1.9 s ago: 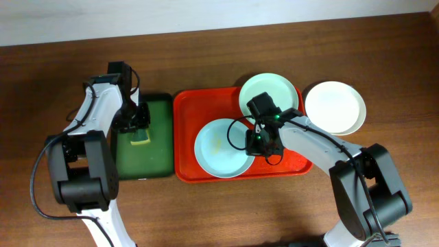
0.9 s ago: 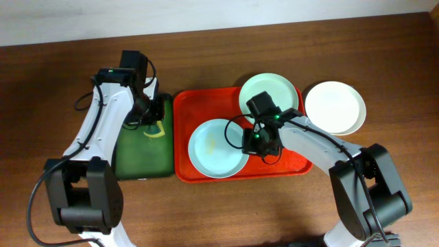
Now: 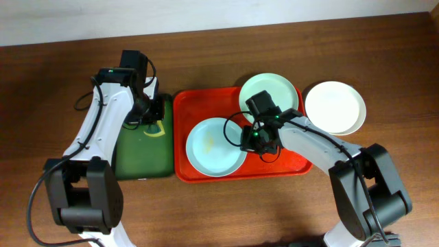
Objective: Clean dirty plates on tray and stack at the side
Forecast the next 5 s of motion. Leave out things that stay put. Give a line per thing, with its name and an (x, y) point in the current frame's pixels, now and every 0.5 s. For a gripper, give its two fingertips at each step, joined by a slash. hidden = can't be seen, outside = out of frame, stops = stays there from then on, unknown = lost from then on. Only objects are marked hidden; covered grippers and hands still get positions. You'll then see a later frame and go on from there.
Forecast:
green and yellow sponge: (154, 126) (154, 123) (154, 123) (154, 123) (154, 122) (166, 125) (185, 134) (189, 141) (190, 134) (189, 134) (187, 142)
light blue plate: (216, 147) (213, 145) (211, 145) (210, 145) (208, 145) (208, 146) stops
robot's left gripper: (155, 121)/(155, 121) (155, 119)/(155, 119) (155, 119)/(155, 119) (155, 118)/(155, 118) (155, 117)/(155, 117) (161, 117)/(161, 117) (187, 135)/(187, 135) (191, 139)/(191, 139) (205, 132)/(205, 132) (195, 139)/(195, 139) (199, 141)/(199, 141)
robot's right gripper: (246, 147)/(246, 147) (240, 146)/(244, 147) (240, 147)/(241, 147) (237, 146)/(244, 147) (234, 146)/(236, 147) (236, 148)/(236, 148) stops

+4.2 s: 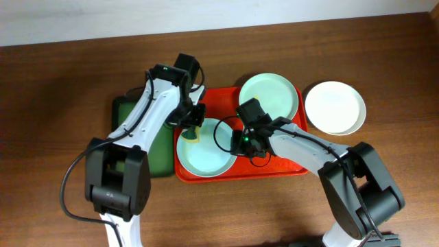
green and yellow sponge: (190, 130) (188, 137) (186, 145) (163, 134) (139, 123) (141, 135) (144, 138) stops
light blue plate: (207, 148) (207, 148) (207, 149) (206, 150) (206, 150) (206, 150) (206, 150) (206, 150) (206, 149) (200, 143) (181, 124)
robot's left gripper: (194, 128)/(194, 128) (214, 147)/(214, 147) (188, 142)/(188, 142) (195, 134)/(195, 134) (139, 117)/(139, 117) (140, 131)/(140, 131) (131, 134)/(155, 131) (85, 104)/(120, 93) stops
robot's right gripper: (236, 150)/(236, 150) (235, 151)/(235, 151) (235, 151)/(235, 151) (235, 151)/(235, 151) (235, 151)/(235, 151) (235, 151)/(235, 151) (235, 151)/(235, 151) (228, 150)/(240, 152) (229, 147)/(240, 149) (238, 151)/(239, 151) (229, 116)/(229, 116)

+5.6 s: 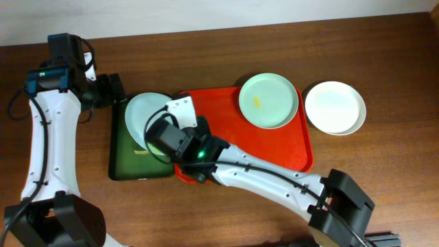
light blue plate: (154, 123) (151, 115) (152, 117) (154, 118) (157, 113) (183, 106) (229, 100) (336, 101) (344, 102) (335, 107) (335, 107)
robot's right gripper: (186, 117)/(186, 117) (163, 99)/(163, 99) (159, 97)/(159, 97) (158, 98)/(158, 98) (159, 93)/(159, 93) (179, 99)/(179, 99) (266, 84)/(266, 84) (374, 116)/(374, 116) (374, 117)/(374, 117) (366, 115)/(377, 126) (307, 98)/(321, 101)

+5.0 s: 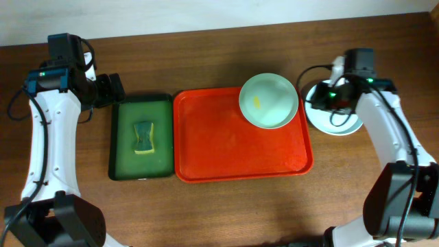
light green plate: (269, 101) (269, 101) (268, 101) (254, 116) (230, 142) (229, 144) stops
robot's left gripper: (85, 105)/(120, 93) (85, 105)/(120, 93) (85, 105)/(120, 93) (85, 105)/(120, 93) (85, 105)/(120, 93) (85, 105)/(120, 93) (85, 105)/(120, 93) (85, 105)/(120, 93) (85, 105)/(120, 93) (132, 129)/(156, 124) (139, 137)/(151, 136)
robot's right gripper: (310, 99)/(323, 102) (298, 90)/(309, 90) (294, 92)/(300, 92) (291, 106)/(291, 106) (257, 140)/(258, 140) (258, 149)/(265, 148) (255, 150)/(270, 150) (250, 152)/(276, 153) (253, 147)/(267, 147) (251, 144)/(258, 145) (251, 143)/(257, 144)

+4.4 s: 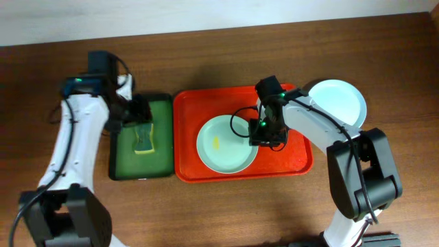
green and yellow sponge: (144, 138) (144, 137) (145, 137) (145, 136) (145, 134) (149, 132) (172, 128) (195, 139) (213, 126) (214, 146) (214, 143)
light green plate: (227, 144) (227, 144) (227, 144) (227, 144) (226, 143) (224, 141) (217, 139) stops
robot's left gripper: (127, 123)/(151, 118) (139, 135)/(152, 135) (138, 138)/(147, 137) (144, 125)/(144, 125) (147, 126)/(147, 126) (143, 127)/(143, 127) (171, 121)/(171, 121) (197, 134)/(197, 134) (217, 123)/(217, 123) (215, 144)/(215, 144) (204, 133)/(204, 133)
robot's right gripper: (250, 144)/(259, 145) (251, 143)/(257, 144) (251, 143)/(257, 144) (253, 147)/(253, 147) (252, 145)/(252, 145) (253, 148)/(254, 148) (245, 142)/(246, 142) stops

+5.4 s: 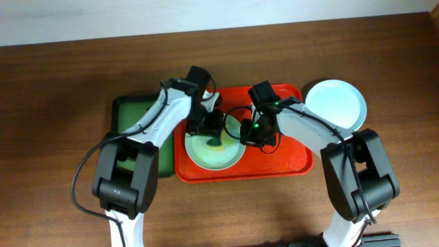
green and yellow sponge: (215, 137) (149, 131) (142, 131) (142, 132) (142, 132) (142, 132) (142, 132) hidden (142, 132) hidden hidden
light green plate: (215, 141) (215, 141) (215, 141) (215, 141) (219, 142) (219, 142) (208, 119) (164, 129) (140, 118) (138, 115) (136, 113)
robot's left gripper: (219, 133)/(219, 133) (141, 119)/(141, 119) (135, 131)/(148, 129) (68, 112)/(101, 95) stops
robot's right gripper: (244, 143)/(244, 143) (244, 143)/(244, 143) (244, 143)/(244, 143) (240, 143)/(249, 145) (247, 148)/(247, 148) (247, 148)/(247, 148) (249, 123)/(249, 123) (191, 128)/(192, 128) (166, 105)/(166, 104) (152, 99)/(152, 99) (152, 99)/(152, 99)

